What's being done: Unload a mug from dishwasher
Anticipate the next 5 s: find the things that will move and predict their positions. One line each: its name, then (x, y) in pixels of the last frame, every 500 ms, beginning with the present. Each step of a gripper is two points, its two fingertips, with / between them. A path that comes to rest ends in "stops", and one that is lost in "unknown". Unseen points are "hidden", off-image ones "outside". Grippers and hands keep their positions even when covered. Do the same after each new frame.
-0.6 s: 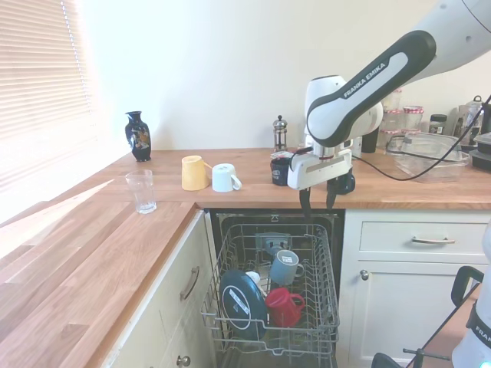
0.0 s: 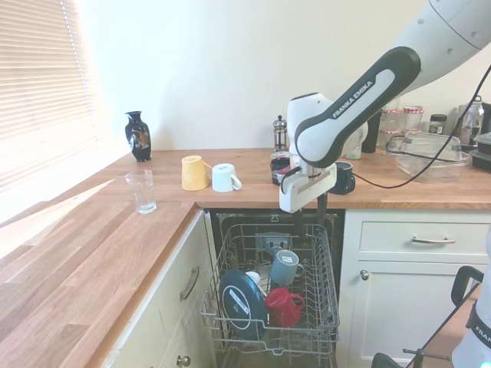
gripper: (319, 224)/(302, 237) (311, 253)/(300, 271) (306, 278)/(298, 299) (300, 288)/(294, 309) (299, 297)/(294, 318) (300, 303)/(297, 324) (301, 304)/(299, 326) (302, 310)/(301, 330) (301, 316)/(301, 327) (302, 320)/(302, 322) (298, 317)/(298, 320)

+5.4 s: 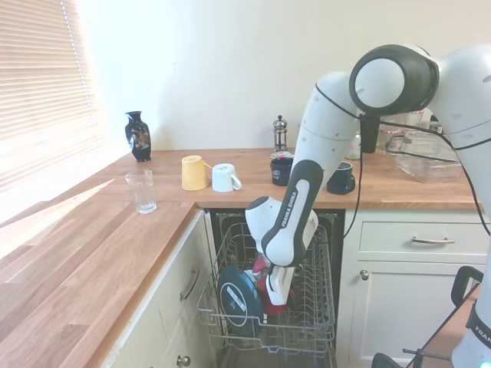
red mug: (275, 295) (267, 283) (266, 269) (264, 246) (262, 220) (262, 192) (267, 187) (265, 186) (263, 186) (261, 185) (258, 183)
gripper: (294, 305)/(294, 307) (286, 284)/(285, 287) (286, 273)/(285, 275) (283, 252)/(282, 253) (281, 230)/(279, 231) (280, 204)/(279, 205) (283, 200)/(281, 200) (282, 200)/(280, 200) (279, 199)/(277, 200) (273, 199)/(271, 199) (271, 197)/(269, 198)

